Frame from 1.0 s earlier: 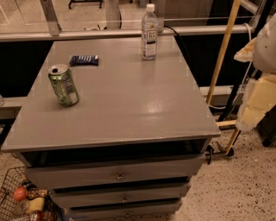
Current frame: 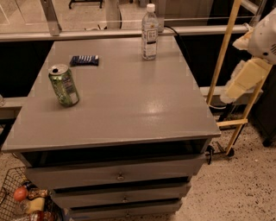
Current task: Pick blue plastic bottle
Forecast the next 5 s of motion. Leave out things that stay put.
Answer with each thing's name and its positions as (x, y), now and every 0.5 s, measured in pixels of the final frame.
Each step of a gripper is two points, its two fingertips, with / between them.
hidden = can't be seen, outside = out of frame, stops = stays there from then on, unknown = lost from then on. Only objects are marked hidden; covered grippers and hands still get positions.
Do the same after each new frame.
clear plastic bottle with white cap: (149, 34) (149, 34) (149, 34) (149, 34) (149, 34) (149, 34) (149, 34) (148, 34) (143, 34) (145, 31) (145, 28)
robot gripper: (225, 100)/(234, 44) (212, 89)/(234, 41) (193, 80)/(219, 38) (171, 72)/(196, 35) (149, 64)/(174, 33) (141, 59)/(166, 31) (134, 53)/(158, 30) (132, 46)/(150, 30) (132, 42)/(139, 35) (134, 40)/(140, 32) (135, 38)/(140, 30)

